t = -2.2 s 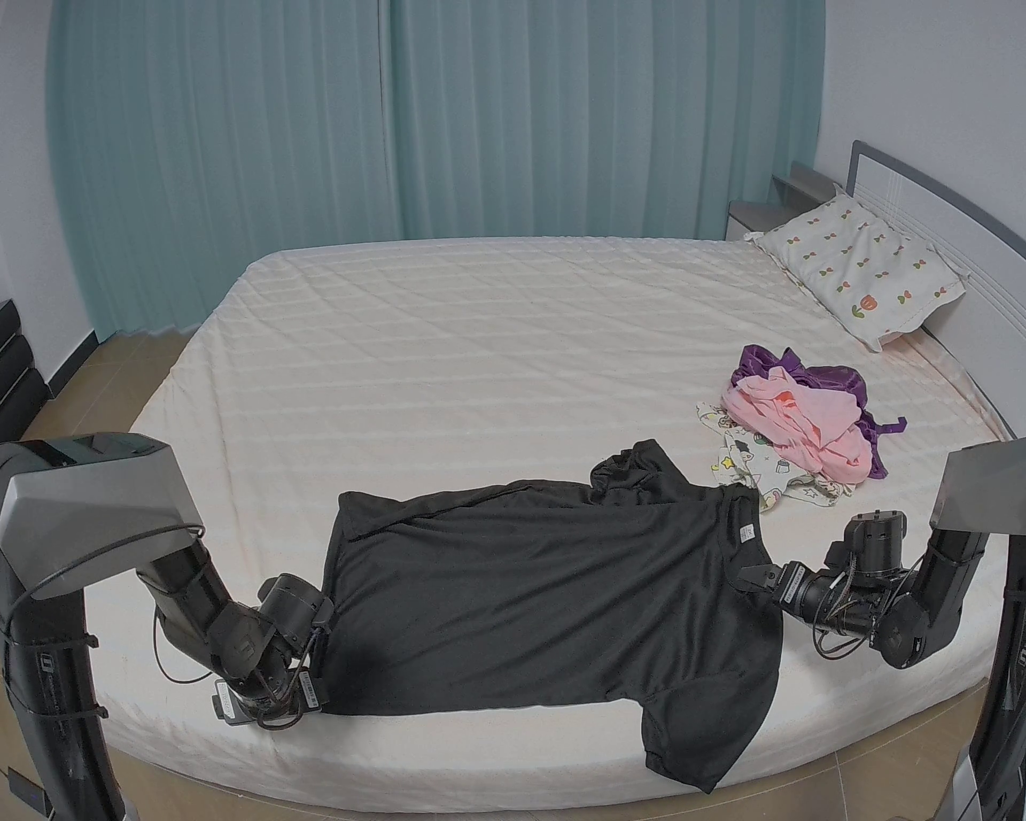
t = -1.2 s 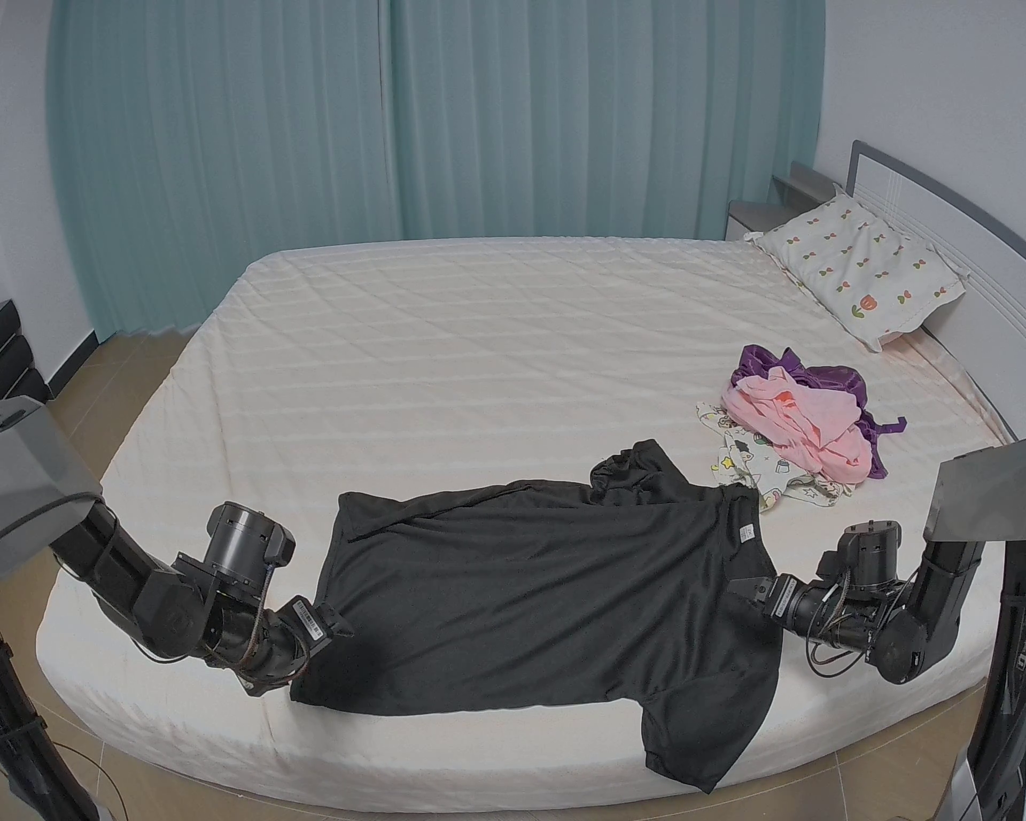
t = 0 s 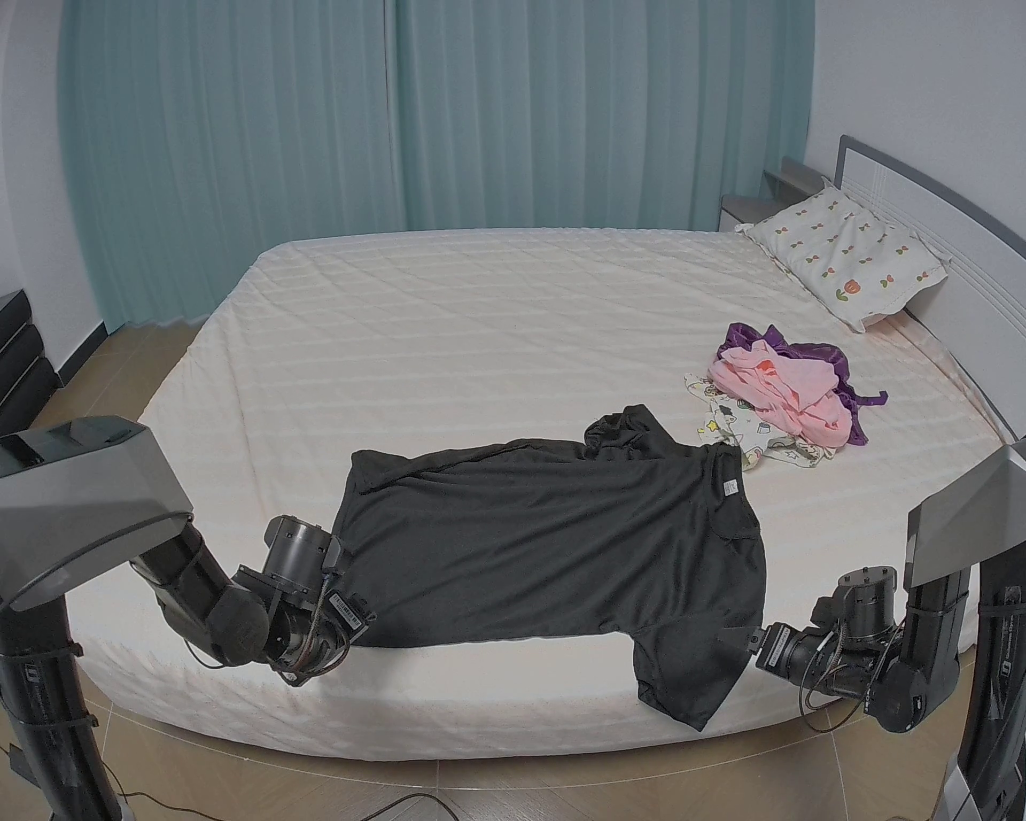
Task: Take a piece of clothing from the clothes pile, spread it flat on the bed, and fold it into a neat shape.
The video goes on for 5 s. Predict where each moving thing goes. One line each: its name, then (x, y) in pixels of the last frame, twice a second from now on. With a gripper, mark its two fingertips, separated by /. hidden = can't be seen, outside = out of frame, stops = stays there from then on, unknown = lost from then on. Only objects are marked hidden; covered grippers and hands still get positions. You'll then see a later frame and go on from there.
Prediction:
black T-shirt: (558, 548) (558, 546) (558, 545) (560, 547) (563, 554) (563, 565) (563, 576) (563, 588) (563, 600) (562, 625) (562, 653)
robot's left gripper: (314, 666)/(370, 617) (316, 642)/(361, 610) (328, 633)/(331, 631) (325, 634)/(328, 632) (316, 655)/(319, 652) (317, 682)/(321, 680) (298, 710)/(357, 681) (295, 686)/(360, 649) (297, 663)/(357, 618) (301, 659)/(358, 611) (303, 657)/(359, 608)
robot's right gripper: (724, 632)/(771, 655) (723, 625)/(768, 650) (724, 606)/(766, 633) (735, 604)/(752, 615) (781, 605)/(784, 606) (793, 616)/(795, 617) (775, 622)/(803, 632) (787, 574)/(826, 604) (779, 557)/(816, 590) (777, 559)/(815, 592) (771, 563)/(809, 596)

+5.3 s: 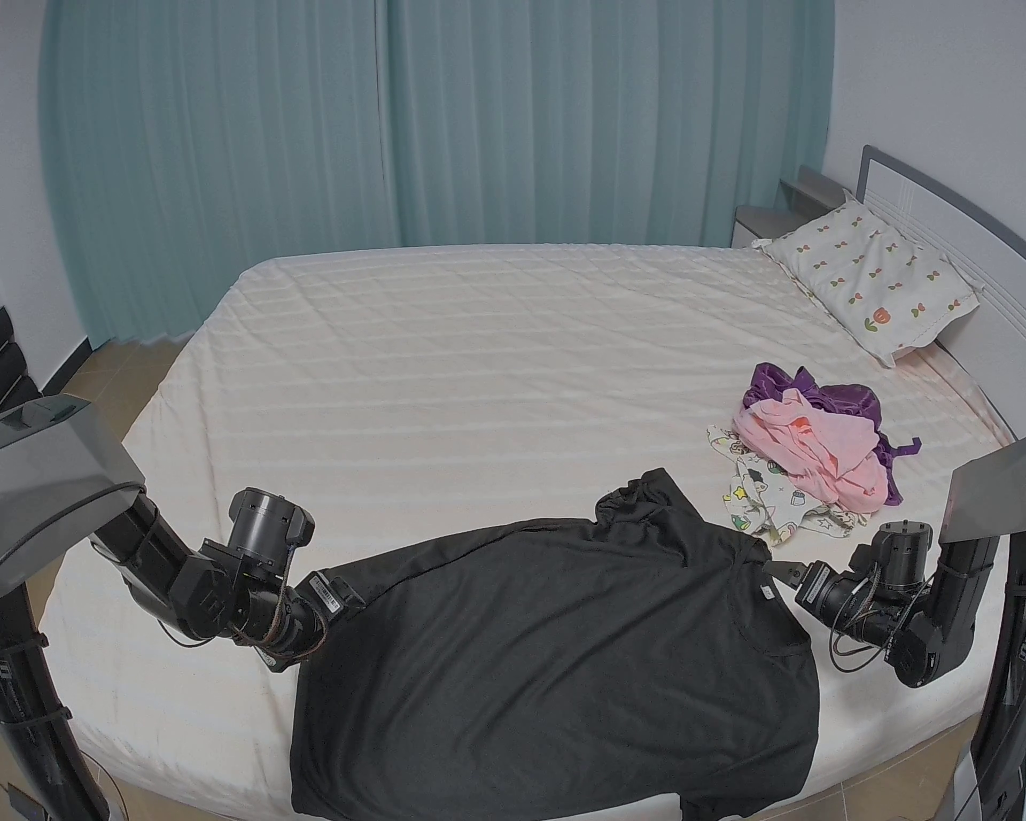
black T-shirt: (561, 670) (561, 688) (561, 698) (561, 698) (554, 689) (548, 682) (547, 684) (547, 686) (547, 686) (548, 683) (550, 675)
robot's left gripper: (304, 655)/(359, 605) (309, 653)/(363, 601) (316, 650)/(371, 601) (331, 648)/(389, 609) (334, 600)/(387, 557) (277, 538)/(311, 485) (295, 542)/(331, 488) (279, 538)/(316, 479) (300, 586)/(331, 521) (303, 616)/(332, 550) (303, 618)/(331, 552)
robot's right gripper: (767, 565)/(806, 597) (766, 568)/(805, 599) (767, 569)/(805, 601) (767, 569)/(805, 602) (767, 566)/(805, 599) (768, 566)/(805, 599) (769, 560)/(806, 593) (728, 534)/(769, 566) (661, 475)/(706, 506) (644, 507)/(683, 526) (675, 472)/(678, 474)

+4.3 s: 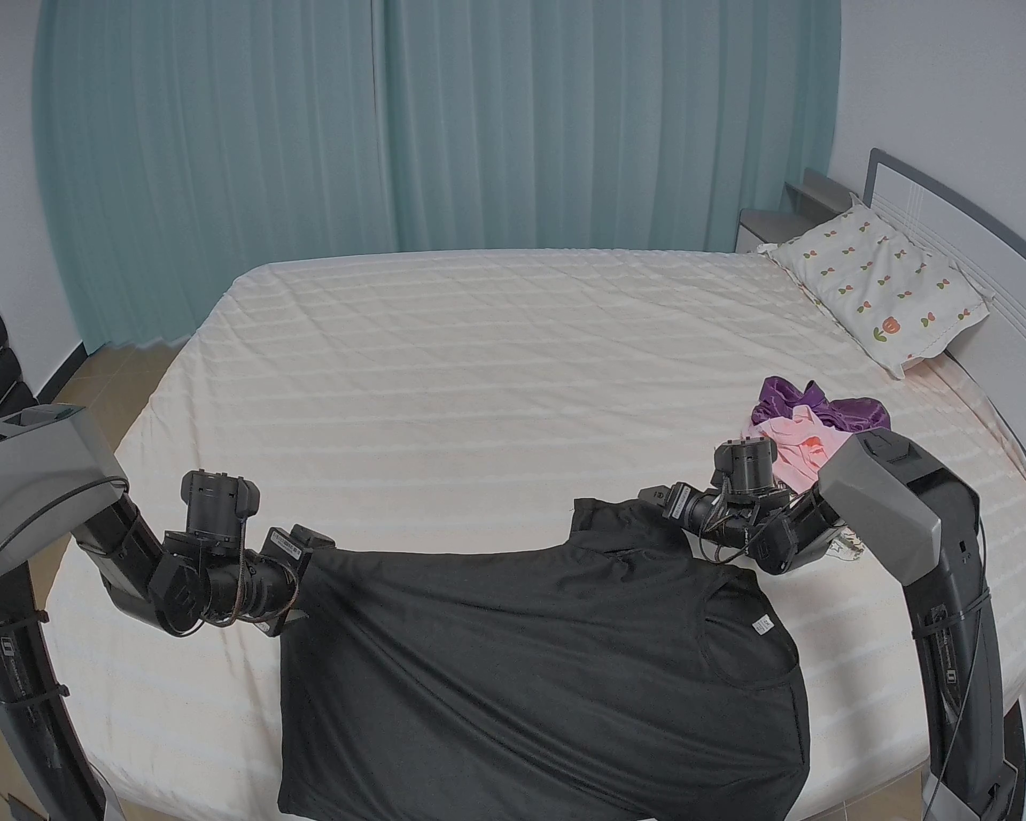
black T-shirt: (547, 686) (549, 678) (551, 671) (551, 671) (550, 672) (550, 672) (549, 670) (546, 661) (545, 657) (546, 661) (547, 665)
robot's left gripper: (303, 611)/(332, 545) (303, 617)/(332, 551) (303, 618)/(331, 552) (297, 586)/(325, 520) (292, 536)/(328, 482) (296, 546)/(332, 496) (314, 534)/(316, 531) (284, 515)/(286, 512) (277, 507)/(279, 504) (267, 522)/(285, 497) (257, 539)/(293, 490)
robot's right gripper: (644, 493)/(691, 518) (664, 502)/(666, 504) (684, 448)/(686, 450) (685, 455)/(688, 457) (687, 468)/(690, 469) (687, 469)/(690, 470) (686, 472)/(688, 473) (681, 433)/(684, 434) (672, 427)/(674, 428) (656, 431)/(681, 441) (668, 433)/(714, 456)

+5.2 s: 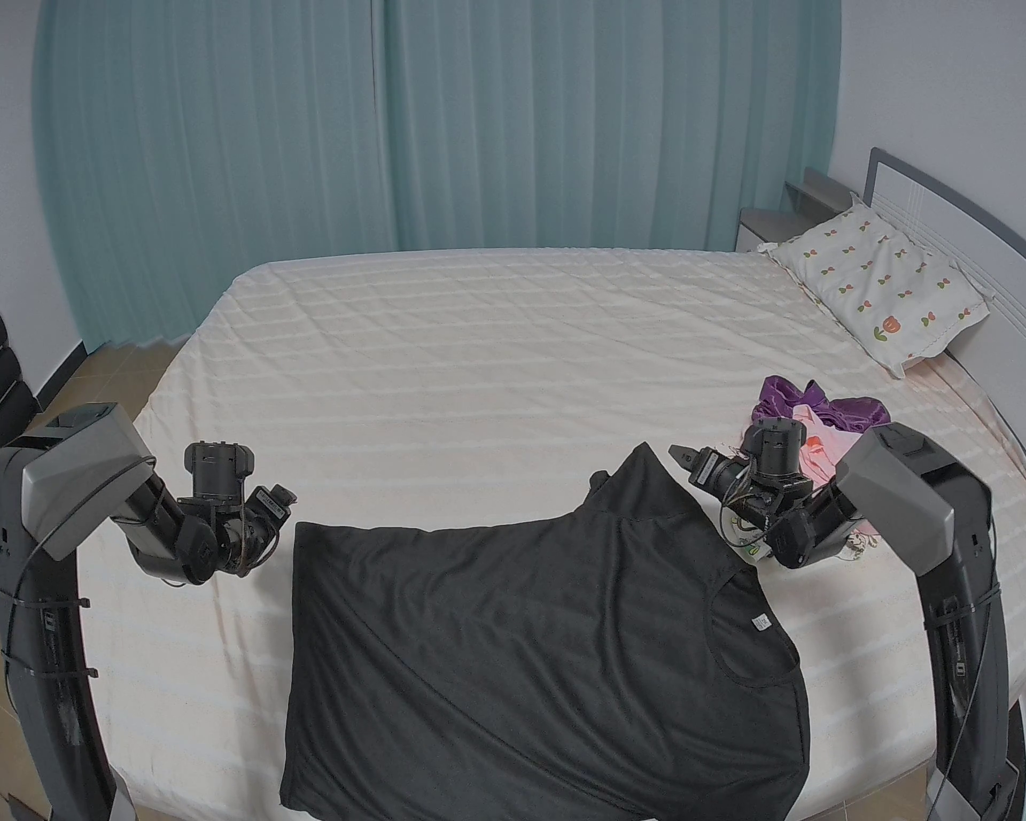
black T-shirt: (547, 665) (547, 656) (550, 619) (550, 614) (550, 613) (550, 612) (550, 597) (551, 575) (549, 567) (542, 569) (540, 569)
robot's left gripper: (256, 551)/(294, 500) (268, 631)/(309, 574) (276, 677)/(317, 619) (282, 677)/(322, 621) (284, 686)/(325, 631) (283, 696)/(327, 645) (281, 713)/(332, 669) (292, 693)/(347, 650) (319, 680)/(328, 673) (299, 702)/(303, 700) (301, 695)/(305, 693)
robot's right gripper: (674, 448)/(720, 474) (714, 528)/(761, 552) (747, 555)/(790, 577) (741, 558)/(771, 573) (771, 564)/(773, 565) (766, 548)/(805, 575) (775, 563)/(812, 599) (758, 581)/(793, 620) (758, 589)/(795, 626) (761, 621)/(804, 647) (745, 604)/(786, 628)

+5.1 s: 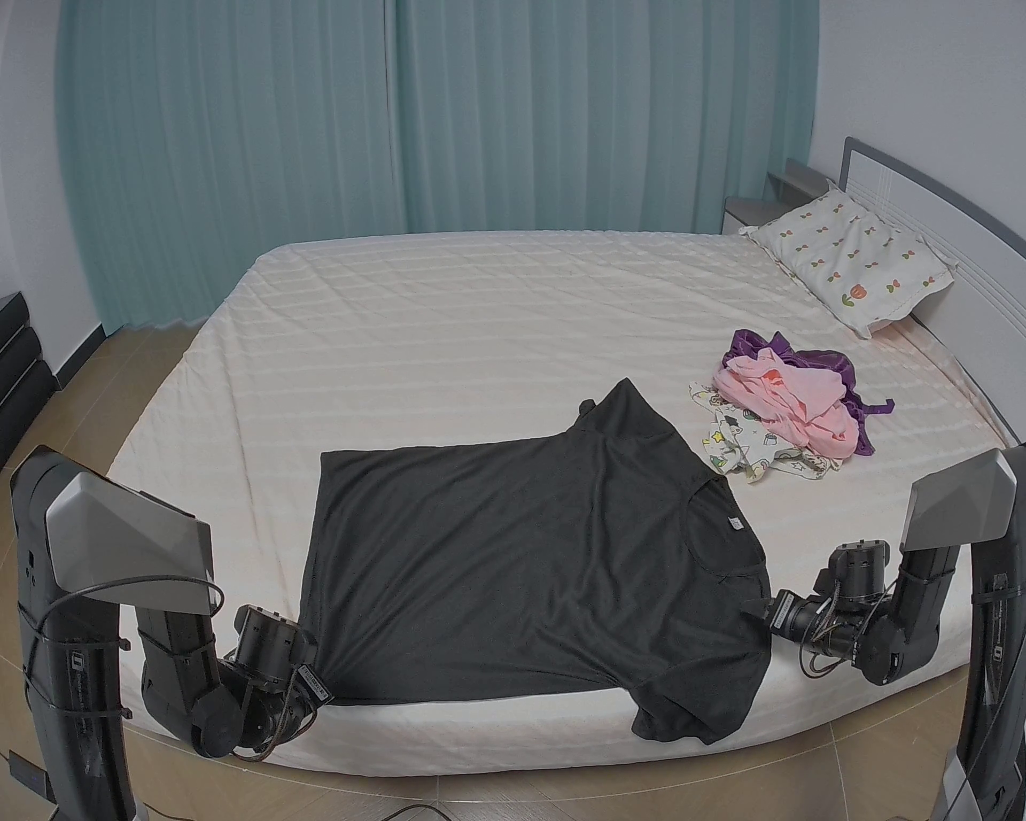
black T-shirt: (540, 569) (539, 553) (537, 550) (537, 548) (537, 548) (537, 548) (539, 552) (542, 564) (543, 576) (542, 590) (541, 595)
robot's left gripper: (301, 695)/(305, 693) (309, 685)/(312, 682) (314, 676)/(318, 673) (316, 678)/(319, 676) (318, 674)/(322, 672) (318, 676)/(322, 674) (318, 675)/(321, 672) (313, 681)/(316, 679) (301, 698)/(305, 696) (290, 712)/(294, 711) (287, 739)/(292, 738)
robot's right gripper: (746, 604)/(778, 622) (757, 540)/(759, 541) (735, 531)/(777, 549) (752, 579)/(794, 606) (705, 645)/(754, 662) (682, 663)/(736, 675) (726, 690)/(729, 691) (764, 711)/(767, 711) (779, 744)/(782, 743) (787, 766)/(791, 765) (795, 765)/(798, 763)

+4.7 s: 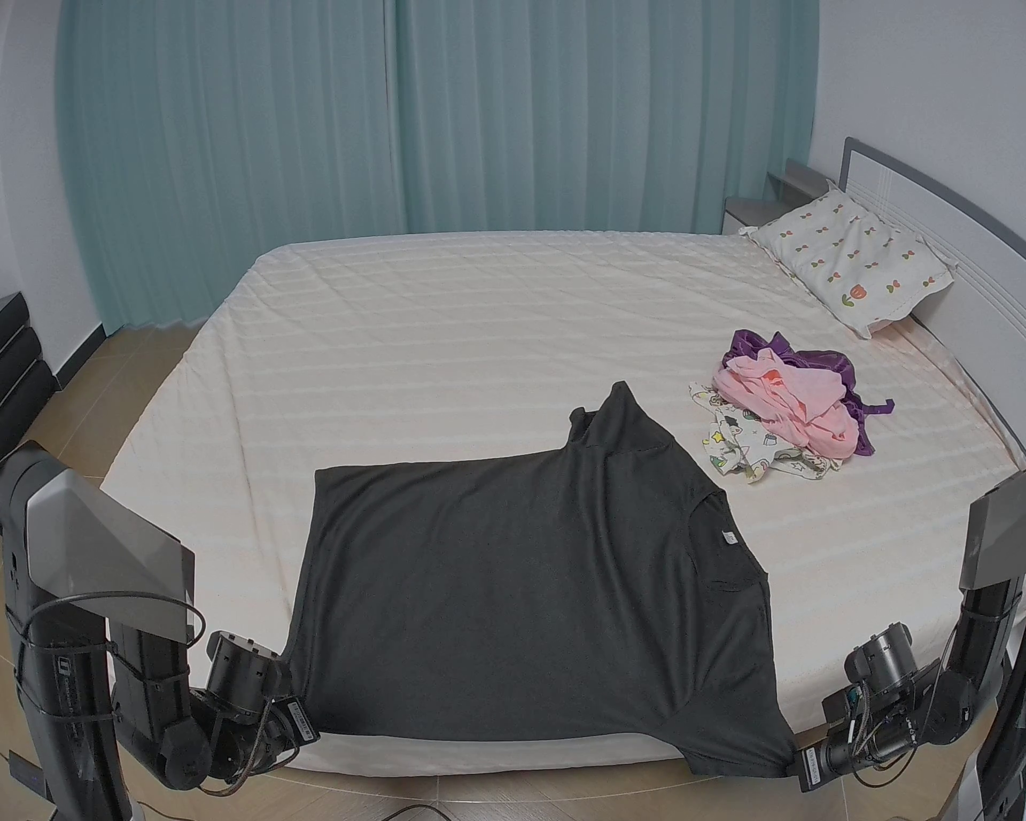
black T-shirt: (542, 597) (541, 595) (541, 592) (541, 588) (542, 585) (542, 576) (541, 567) (539, 562) (537, 559) stops
robot's left gripper: (286, 721)/(290, 720) (288, 728)/(292, 727) (274, 722)/(278, 721) (278, 730)/(283, 729) (292, 727)/(297, 726) (284, 657)/(289, 654) (278, 639)/(282, 637) (286, 616)/(291, 613) (302, 595)/(306, 592) (319, 573)/(322, 571) (322, 570)/(326, 567)
robot's right gripper: (792, 770)/(795, 769) (795, 751)/(799, 750) (801, 699)/(804, 698) (812, 710)/(816, 709) (808, 681)/(811, 680) (805, 603)/(808, 603) (801, 561)/(804, 561) (788, 527)/(791, 527) (762, 505)/(765, 505) (739, 498)/(743, 499) (745, 488)/(748, 489)

